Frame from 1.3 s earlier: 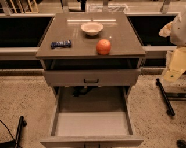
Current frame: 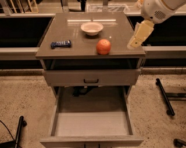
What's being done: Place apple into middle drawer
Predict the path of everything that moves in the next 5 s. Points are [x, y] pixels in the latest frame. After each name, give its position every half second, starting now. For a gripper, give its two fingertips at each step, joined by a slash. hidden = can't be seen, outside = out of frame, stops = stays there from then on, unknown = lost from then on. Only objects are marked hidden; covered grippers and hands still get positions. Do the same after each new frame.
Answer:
red apple: [103, 47] [103, 47] [103, 47] [103, 47] [103, 47] [103, 47] [101, 49] [100, 50] [99, 55] [96, 61] [97, 70]
cream two-finger gripper: [130, 48]/[135, 6] [121, 48]/[128, 10] [113, 47]/[122, 14] [104, 51]/[113, 24] [98, 54]/[105, 31] [94, 57]/[100, 37] [94, 57]/[97, 42] [94, 58]/[96, 45] [93, 64]/[94, 49] [91, 70]/[90, 55] [92, 79]/[91, 64]

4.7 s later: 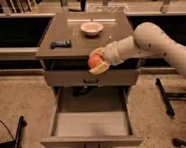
red apple: [96, 62] [97, 73] [100, 82] [103, 90] [102, 99] [99, 108] [96, 115] [94, 121] [93, 123] [92, 123] [92, 124]
cream two-finger gripper: [90, 71]/[90, 56] [92, 82]/[92, 67] [96, 90]/[95, 76] [98, 98]/[97, 85] [97, 106]/[97, 93] [96, 115]/[95, 102] [93, 123]/[92, 110] [90, 128]/[90, 115] [89, 130]/[89, 117] [90, 131]/[90, 115] [91, 133]/[91, 111]

